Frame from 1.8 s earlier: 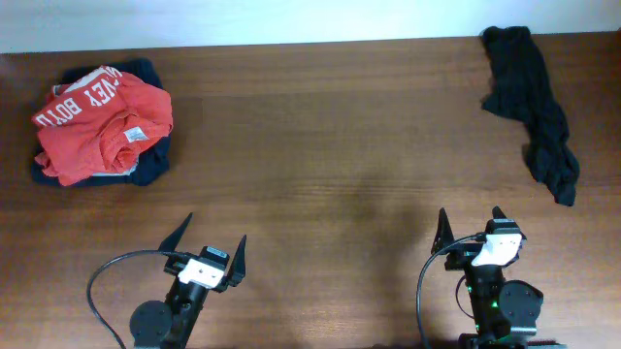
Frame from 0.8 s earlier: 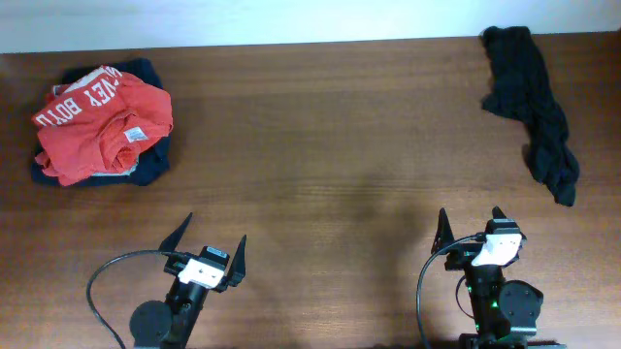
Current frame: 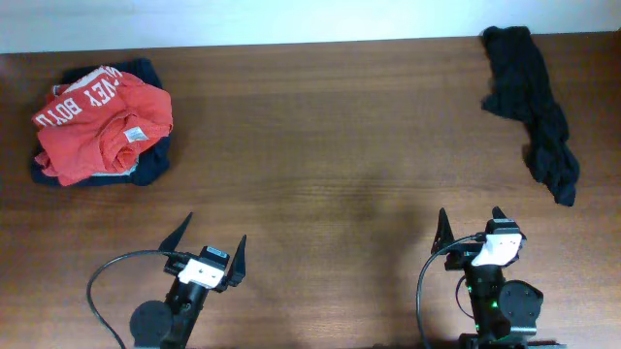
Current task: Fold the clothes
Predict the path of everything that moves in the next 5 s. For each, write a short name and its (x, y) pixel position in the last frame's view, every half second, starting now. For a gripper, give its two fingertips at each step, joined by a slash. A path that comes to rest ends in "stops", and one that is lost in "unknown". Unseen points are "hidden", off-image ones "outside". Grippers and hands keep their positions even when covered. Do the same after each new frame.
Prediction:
dark T-shirt with white logo: (532, 109) (532, 109) (532, 109) (532, 109) (532, 109) (532, 109) (532, 109) (532, 109) (532, 109) (533, 109) (527, 95)
robot's left gripper: (192, 215)/(242, 235) (187, 214)/(238, 232) (238, 229)/(278, 271) (234, 189)/(275, 232) (252, 105)/(283, 138) (256, 110)/(286, 135) (281, 119)/(315, 140) (289, 130)/(320, 149) (289, 135)/(320, 153) (290, 133)/(320, 151) (257, 99)/(289, 115)
robot's right gripper: (443, 210)/(493, 209) (439, 210)/(488, 207) (414, 221)/(446, 209) (420, 217)/(456, 202) (438, 146)/(484, 148) (458, 82)/(503, 89) (523, 102)/(559, 119) (527, 133)/(551, 149) (533, 149)/(552, 162) (548, 148)/(548, 149) (559, 58)/(559, 58)

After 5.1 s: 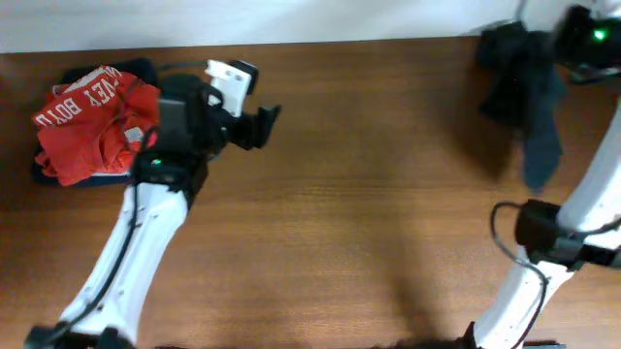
dark T-shirt with white logo: (526, 92) (423, 129) (409, 166) (424, 110) (421, 101) (441, 89) (458, 86) (458, 92) (449, 90) (432, 87) (428, 86)
robot's left gripper: (243, 91)/(277, 107) (220, 89)/(257, 103) (232, 106)/(266, 121) (267, 136)/(294, 158) (306, 144)/(329, 171) (305, 140)/(328, 167) (329, 146)/(351, 174) (397, 161)/(414, 184) (380, 142)/(405, 162) (337, 129)/(363, 142) (380, 148)/(405, 167)
robot's right gripper: (542, 38)/(542, 38) (461, 37)/(462, 37) (485, 39)/(486, 39) (447, 6)/(448, 6) (449, 6)/(449, 6) outside outside outside outside outside outside

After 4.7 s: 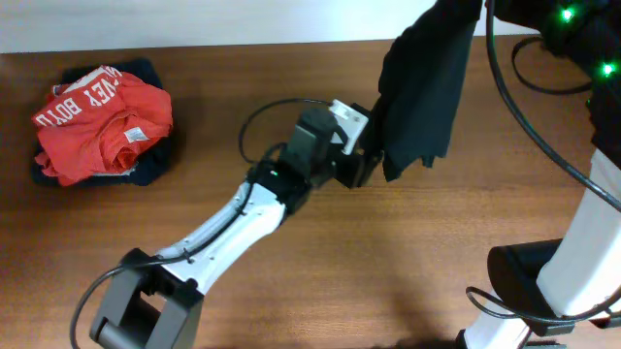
dark T-shirt with white logo: (425, 85) (429, 87) (431, 87) (429, 87) (427, 87) (422, 85) (364, 95) (334, 97) (312, 100) (303, 104) (326, 130)
robot's left gripper: (361, 141)/(385, 156) (381, 144)/(406, 162) (382, 148)/(405, 164) (392, 145)/(413, 161) (402, 155)/(404, 156) (373, 149)/(373, 149) (267, 80)/(267, 80) (185, 60)/(185, 60) (160, 61)/(160, 61) (155, 56)/(155, 56) (194, 81)/(194, 81)
robot's right gripper: outside outside outside outside outside outside outside (545, 26)/(546, 26) (483, 17)/(484, 17) (492, 8)/(493, 7) (506, 32)/(507, 32)

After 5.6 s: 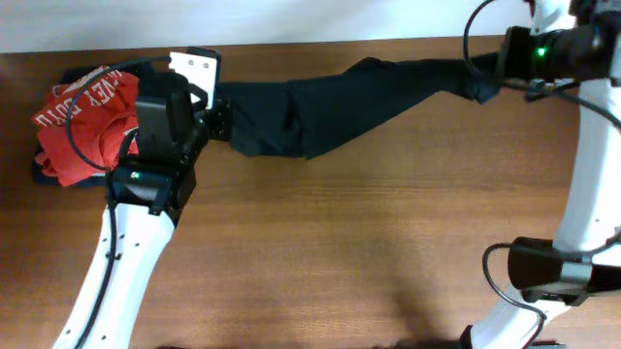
dark T-shirt with white logo: (335, 105) (338, 126) (311, 147) (283, 158) (283, 158) (283, 158) (283, 158) (288, 151) (294, 135) (290, 120) (286, 105)
robot's left gripper: (212, 87)/(212, 87) (234, 88)/(234, 88) (253, 91)/(253, 91) (256, 87)/(256, 87) (256, 87)/(256, 87) (256, 85)/(256, 85) (256, 85)/(256, 85) (250, 80)/(250, 80) (232, 52)/(232, 52) (213, 11)/(213, 11) outside
robot's right gripper: (500, 63)/(501, 63) (474, 120)/(477, 121) (445, 108)/(462, 114) (363, 86)/(379, 89) (298, 89)/(312, 95) (281, 104)/(297, 111) (274, 112)/(283, 116) (293, 120)/(294, 120) (376, 134)/(376, 134) (413, 144)/(413, 144) (413, 171)/(413, 171)

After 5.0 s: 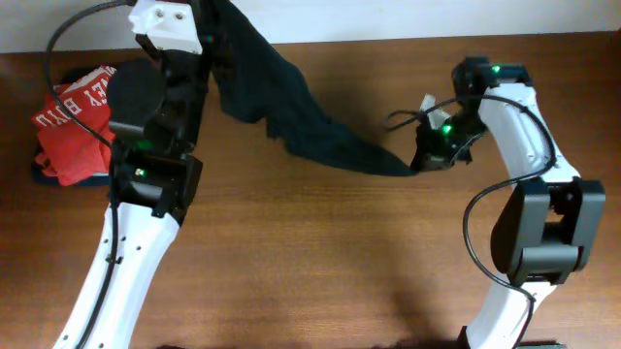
dark T-shirt with white logo: (286, 105) (280, 124) (293, 154) (288, 173) (299, 184) stops
robot's left gripper: outside (210, 11)/(210, 11) (221, 92)/(221, 92) (224, 109)/(224, 109) (251, 105)/(251, 105) (233, 98)/(250, 97) (203, 140)/(252, 137) (219, 208)/(263, 200) (233, 242)/(253, 235) (238, 239)/(255, 233) (245, 223)/(254, 220)

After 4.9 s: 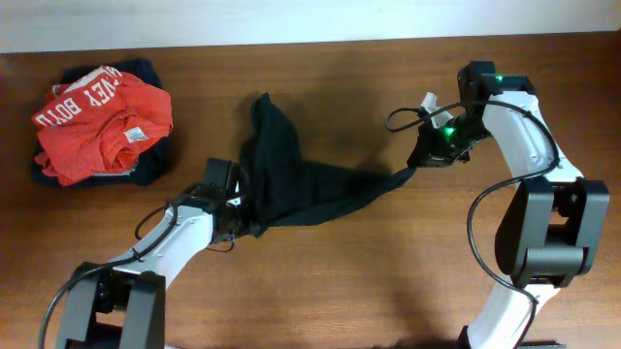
dark T-shirt with white logo: (303, 182) (303, 182) (322, 147) (342, 111) (350, 90) (357, 62) (366, 39) (354, 89) (345, 121) (338, 140) (331, 159)
robot's left gripper: (244, 226)/(254, 222) (249, 218)/(249, 218) (198, 84)/(198, 84) (174, 41)/(174, 41) (178, 21)/(178, 21) outside outside (206, 69)/(206, 69) (204, 125)/(204, 125) (201, 164)/(201, 164) (205, 193)/(205, 193)
robot's right gripper: (411, 163)/(411, 163) (411, 163)/(411, 163) (438, 125)/(438, 125) (512, 58)/(513, 58) (545, 55)/(545, 55) outside outside (506, 64)/(507, 64) (483, 114)/(483, 114) (486, 149)/(487, 149) (473, 199)/(474, 199)

